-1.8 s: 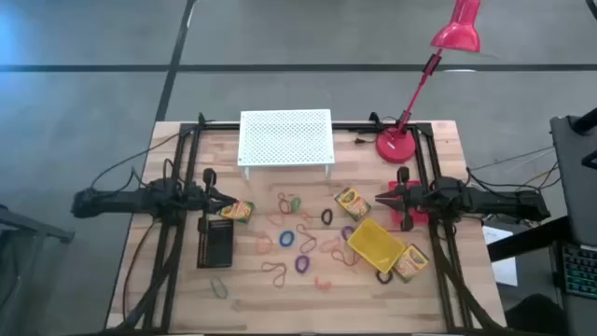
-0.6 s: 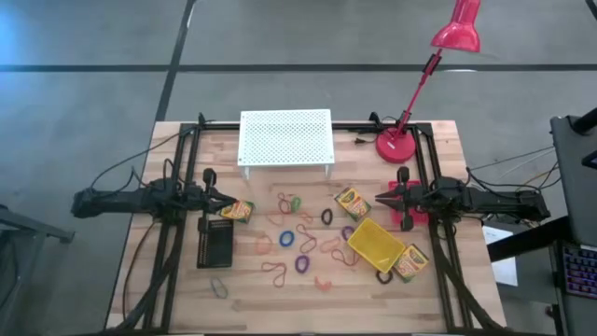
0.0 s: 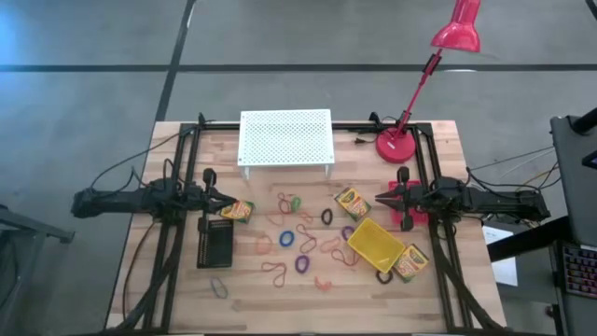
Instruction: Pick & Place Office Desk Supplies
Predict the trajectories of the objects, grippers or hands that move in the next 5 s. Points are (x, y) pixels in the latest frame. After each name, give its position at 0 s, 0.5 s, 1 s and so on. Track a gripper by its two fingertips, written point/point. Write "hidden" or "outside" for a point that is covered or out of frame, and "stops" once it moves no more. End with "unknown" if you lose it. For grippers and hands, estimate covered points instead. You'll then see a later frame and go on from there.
black plastic basket: (215, 244) (215, 244) (215, 244) (215, 244) (215, 244) (215, 244) (215, 244) (215, 243) (220, 239) (243, 206) (260, 123)
robot's left gripper: (237, 200)/(237, 202) (237, 200)/(237, 202) (236, 192)/(236, 194) (221, 189)/(220, 190) (261, 198)/(261, 198) (248, 235)/(248, 235) (218, 259)/(219, 271) (219, 259)/(220, 271) (216, 267)/(216, 267) (255, 230)/(255, 230) (259, 138)/(259, 138)
robot's right gripper: (375, 200)/(375, 198) (375, 199)/(375, 198) (376, 198)/(376, 196) (378, 195)/(378, 193) (378, 187)/(378, 186) (374, 189)/(374, 188) stops

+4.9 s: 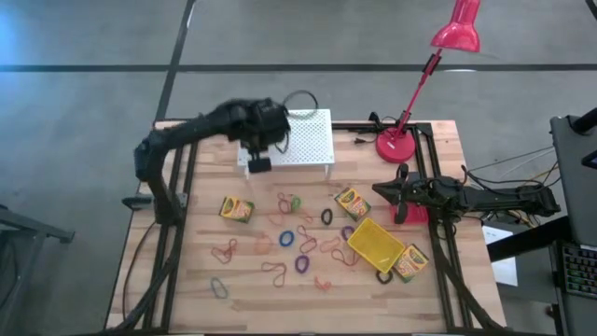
yellow plastic basket: (376, 245) (376, 245) (376, 245) (376, 245) (376, 245) (376, 245) (375, 248) (374, 250) (363, 231) (347, 199) (325, 159)
black hair tie: (384, 275) (384, 275) (384, 275) (384, 275) (384, 275) (384, 275) (385, 277) (385, 279) (389, 283) (396, 287) (400, 290)
robot's left gripper: (260, 144)/(260, 144) (255, 140)/(255, 142) (256, 136)/(257, 141) (253, 136)/(255, 143) (276, 188)/(278, 196) (291, 222)/(293, 229) (284, 222)/(287, 229) (285, 223)/(288, 230) (286, 223)/(289, 230) (286, 226)/(288, 233) (278, 226)/(280, 234)
robot's right gripper: (372, 188)/(372, 187) (372, 188)/(372, 187) (371, 189)/(371, 187) (370, 192)/(370, 191) (368, 204)/(368, 203) (378, 217)/(378, 215) (385, 235)/(387, 227) (380, 236)/(383, 229) (381, 241)/(382, 235) (373, 214)/(373, 214) (327, 128)/(327, 128)

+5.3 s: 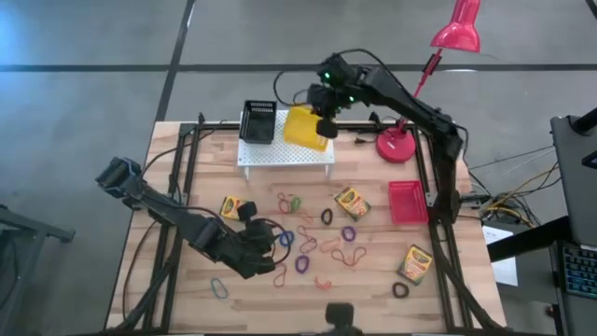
yellow plastic basket: (307, 129) (311, 126) (304, 125) (304, 125) (305, 124) (309, 113) stops
red plastic basket: (408, 203) (408, 203) (408, 203) (408, 203) (408, 203) (408, 203) (408, 203) (408, 203) (408, 203) (409, 202) (395, 189)
robot's right gripper: (312, 114)/(312, 113) (311, 114)/(311, 113) (311, 123)/(311, 115) (305, 144)/(305, 136) (310, 140)/(310, 135) (315, 127)/(315, 127) (317, 131)/(317, 127) (347, 155)/(347, 146) (389, 201)/(392, 195) (391, 205)/(396, 199) (386, 202)/(386, 202)

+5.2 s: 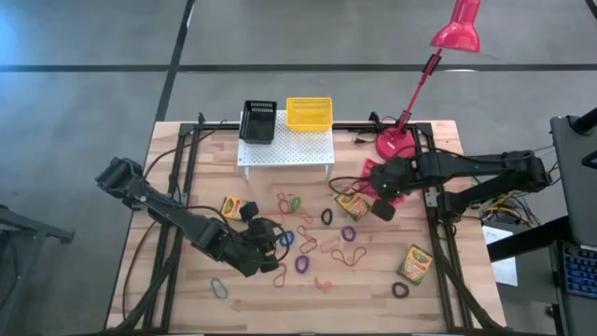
red plastic basket: (384, 182) (319, 165) (309, 153) (306, 146) stops
crayon box: (237, 209) (237, 209) (237, 209) (237, 209) (237, 209) (237, 209) (237, 209) (238, 209) (247, 212) (256, 216) (256, 216)
robot's left gripper: (281, 224)/(284, 232) (281, 224)/(284, 232) (281, 224)/(284, 232) (281, 225)/(284, 232) (281, 225)/(284, 232) (280, 227)/(283, 235) (246, 230)/(250, 237) (221, 210)/(227, 213) (247, 213)/(251, 215) (253, 245)/(256, 250) (230, 226)/(236, 228)
robot's right gripper: (375, 192)/(375, 192) (320, 181)/(320, 180) (307, 167)/(307, 166) (309, 156)/(309, 150) (306, 158)/(307, 150) (336, 164)/(337, 158) (358, 212)/(359, 208) (342, 224)/(342, 219) (340, 224)/(339, 220) (335, 226)/(335, 222) (323, 234)/(323, 230)

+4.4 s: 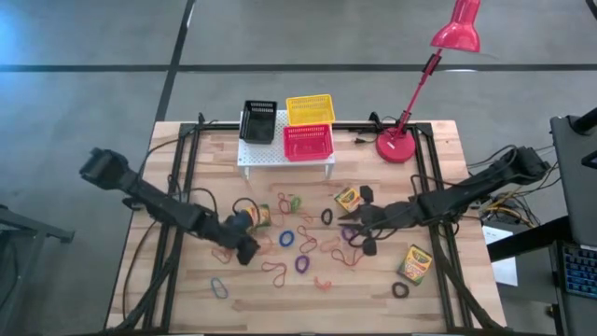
crayon box: (256, 216) (256, 216) (256, 215) (258, 215) (254, 221) (237, 231) stops
robot's left gripper: (257, 244)/(259, 248) (228, 225)/(234, 228) (239, 223)/(244, 224) (241, 218)/(242, 219) (241, 214)/(241, 214) (242, 212)/(242, 212) (247, 245)/(247, 245) (244, 243)/(245, 253) (248, 234)/(249, 248) (241, 234)/(243, 241) (243, 242)/(243, 242)
robot's right gripper: (338, 224)/(338, 220) (324, 233)/(324, 229) stops

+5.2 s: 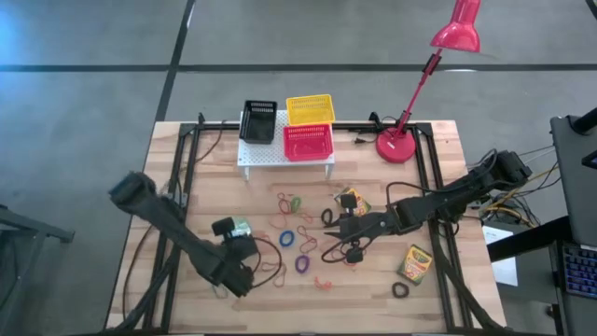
crayon box: (237, 233) (238, 234) (240, 235) (241, 236) (241, 236) (239, 236) (241, 236) (248, 239) (255, 241) (262, 242) (266, 242)
robot's left gripper: (244, 241)/(244, 241) (252, 240)/(252, 240) (256, 257)/(255, 264) (262, 254)/(260, 263) (256, 244)/(253, 258) (255, 242)/(254, 254) (248, 238)/(248, 246) (242, 241)/(242, 242) (254, 239)/(254, 239) (267, 231)/(267, 231) (268, 229)/(268, 229)
robot's right gripper: (325, 232)/(324, 228) (325, 232)/(325, 229) (325, 232)/(324, 229) (325, 232)/(325, 228) (327, 232)/(326, 228) (327, 231)/(326, 228) (327, 231)/(326, 228) (326, 231)/(326, 228) (319, 237)/(318, 229) (287, 238)/(284, 222) (275, 248)/(270, 231)

